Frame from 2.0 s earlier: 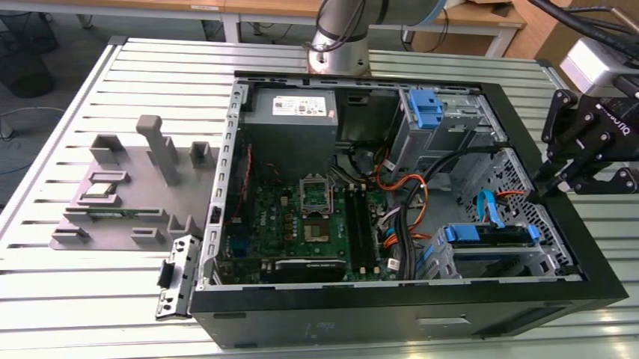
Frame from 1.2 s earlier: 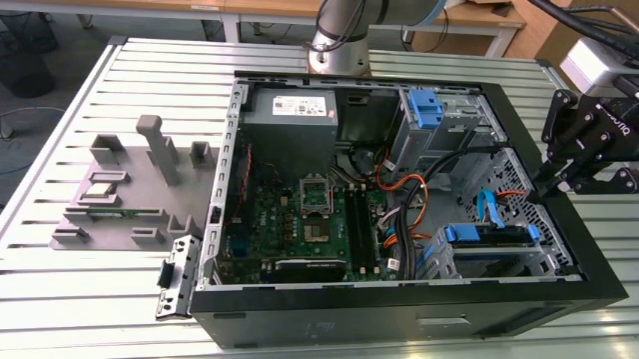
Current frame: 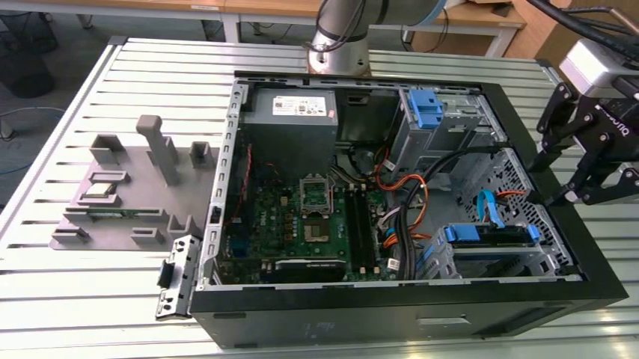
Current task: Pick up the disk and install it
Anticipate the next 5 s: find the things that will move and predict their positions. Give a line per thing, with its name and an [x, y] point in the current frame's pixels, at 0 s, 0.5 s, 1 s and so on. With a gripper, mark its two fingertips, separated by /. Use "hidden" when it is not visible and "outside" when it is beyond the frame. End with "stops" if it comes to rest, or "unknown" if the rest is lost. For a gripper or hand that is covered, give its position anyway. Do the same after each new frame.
gripper: [538, 170]/[556, 202] [534, 175]/[552, 206] [531, 182]/[549, 213] [530, 185]/[549, 216] [530, 185]/[549, 216] [530, 185]/[549, 216] [531, 189]/[546, 214] stops

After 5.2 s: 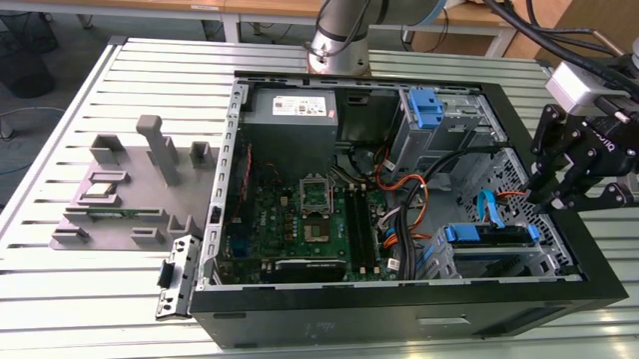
SATA power cable with black plug: [518, 195] [518, 196] [517, 197] [517, 198] [517, 198] [517, 198] [517, 198] [514, 199] [510, 200] stops
gripper: [533, 191]/[545, 210] [534, 190]/[545, 210] [534, 190]/[545, 210] [535, 193]/[543, 207] [536, 194]/[543, 206] [537, 196]/[541, 204] [537, 197]/[541, 203] [536, 197]/[540, 203] [528, 197]/[531, 203] [520, 197]/[524, 203] [517, 199]/[520, 205]

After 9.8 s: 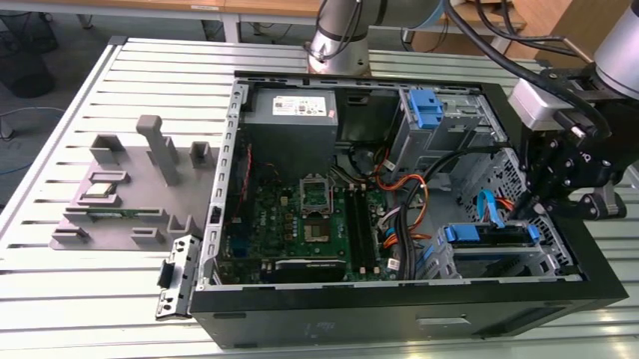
gripper: [526, 210]/[529, 214] [527, 211]/[530, 216] [525, 213]/[527, 218] [521, 215]/[524, 220] [521, 217]/[523, 222] [520, 220]/[523, 224] [520, 221]/[523, 225] [519, 221]/[522, 226] stops

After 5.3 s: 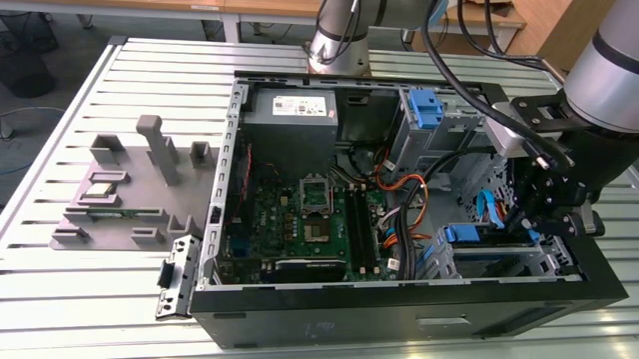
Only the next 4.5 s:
gripper: [516, 224]/[518, 229] [515, 223]/[519, 229] [515, 221]/[521, 231] [519, 216]/[525, 227] [524, 212]/[530, 222] [524, 211]/[530, 222] [513, 212]/[519, 222] [511, 212]/[516, 222] [508, 204]/[514, 215] [509, 203]/[514, 214]

